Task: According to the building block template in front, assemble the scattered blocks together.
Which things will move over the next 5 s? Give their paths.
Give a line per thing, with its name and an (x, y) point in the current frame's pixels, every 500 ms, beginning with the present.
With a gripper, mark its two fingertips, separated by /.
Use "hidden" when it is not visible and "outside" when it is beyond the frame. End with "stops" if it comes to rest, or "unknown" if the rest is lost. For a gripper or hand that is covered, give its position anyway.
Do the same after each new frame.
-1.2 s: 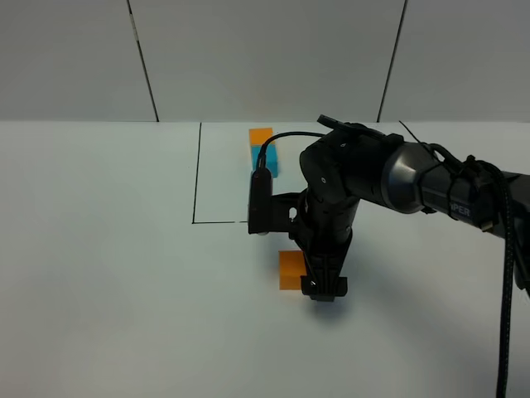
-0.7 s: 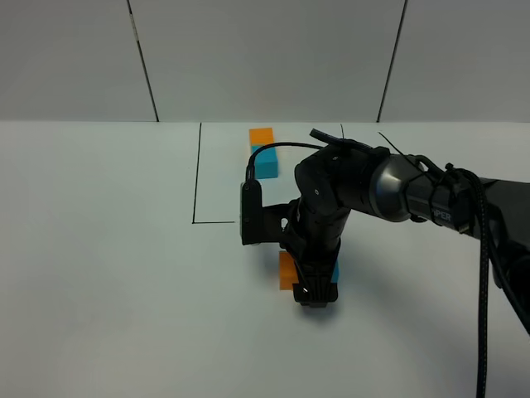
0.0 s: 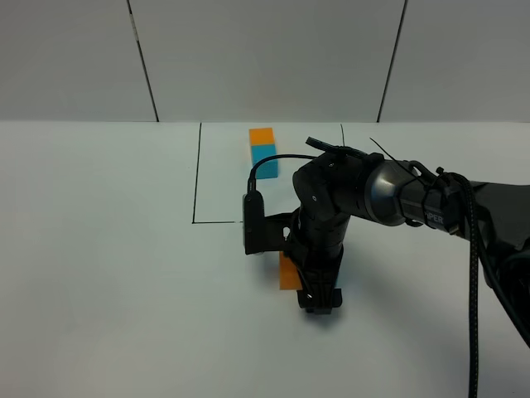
orange cube: (292, 270) (292, 275) (283, 259) hidden hidden hidden hidden hidden hidden (286, 260) (286, 260)
blue cube: hidden hidden (310, 270) (295, 266) (288, 269) (290, 280) (289, 284) stops
black robot gripper: (319, 313)/(315, 244) (322, 314)/(317, 266) (282, 296)/(307, 255) (274, 276)/(305, 261) (270, 271)/(306, 271) (272, 282)/(307, 280) (272, 288)/(306, 285) (272, 291)/(306, 287) (257, 294)/(318, 287) (232, 261)/(312, 259) (287, 186)/(367, 194)

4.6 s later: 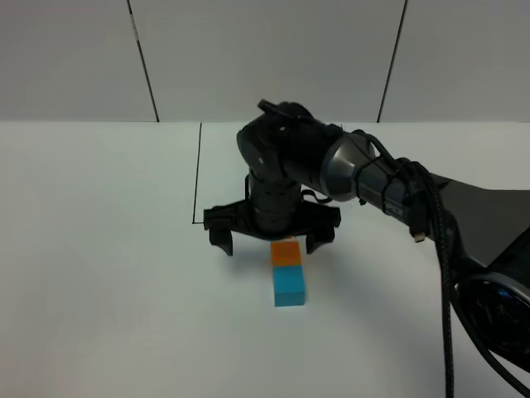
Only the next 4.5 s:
black robot gripper: (229, 255)/(310, 254) (292, 180)/(372, 189) outside outside outside outside outside outside outside outside

